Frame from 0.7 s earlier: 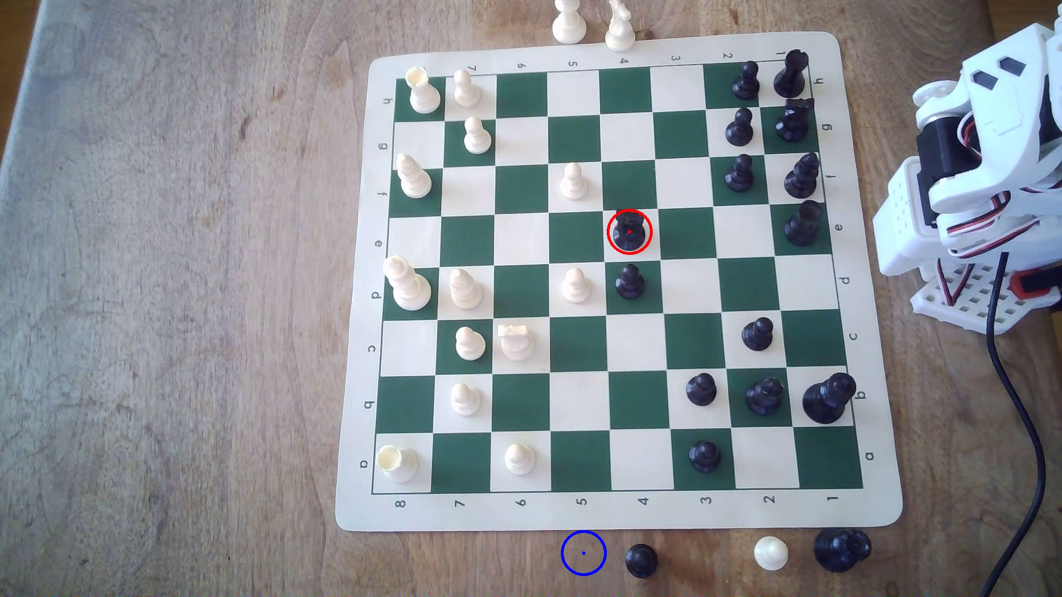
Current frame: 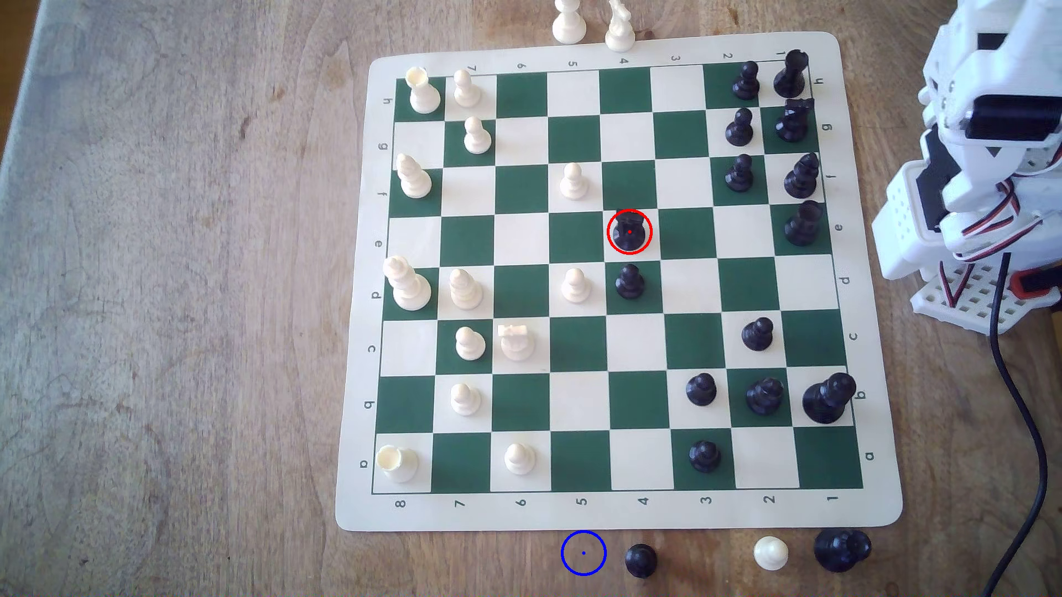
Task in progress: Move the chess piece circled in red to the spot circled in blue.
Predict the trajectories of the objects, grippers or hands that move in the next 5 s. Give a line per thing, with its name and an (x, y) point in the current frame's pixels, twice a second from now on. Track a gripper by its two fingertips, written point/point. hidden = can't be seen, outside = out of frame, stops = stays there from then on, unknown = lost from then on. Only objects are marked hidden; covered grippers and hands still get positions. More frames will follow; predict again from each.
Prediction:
gripper: outside outside (661, 89)/(663, 74) (652, 151)/(656, 122) (655, 194)/(658, 168) (638, 211)/(640, 187) (637, 224)/(638, 201) (622, 228)/(623, 203) (615, 239)/(615, 219) (611, 238)/(612, 231) (624, 231)/(624, 226)

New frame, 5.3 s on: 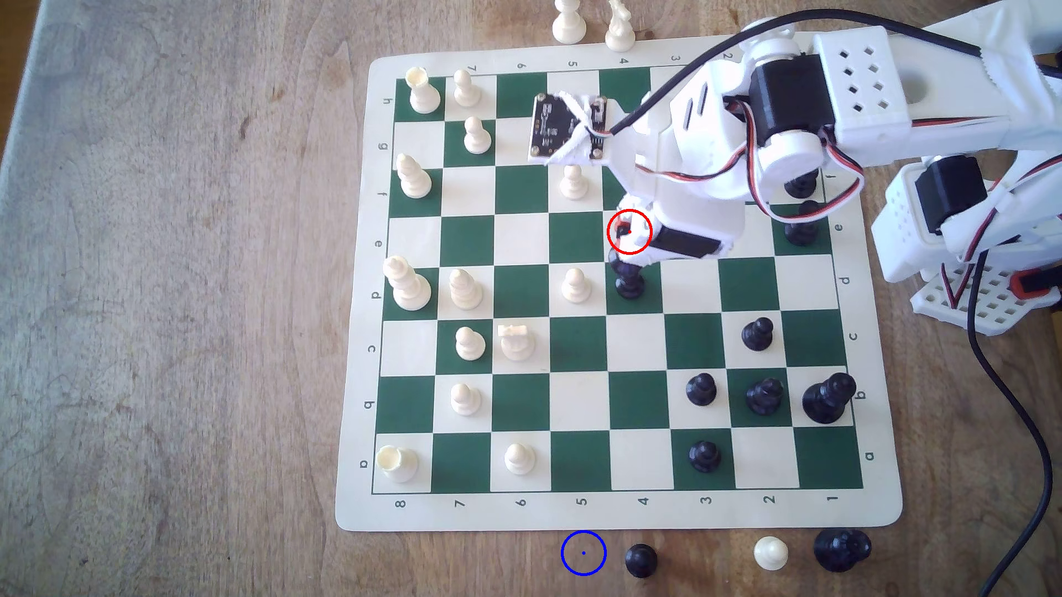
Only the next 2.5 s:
black chess pawn: (624, 259) (612, 388) hidden hidden hidden hidden
gripper: (618, 263)/(617, 258) (613, 437)/(610, 432) (594, 561)/(590, 556) (593, 583)/(590, 578) (595, 584)/(591, 580) (598, 580)/(578, 555)

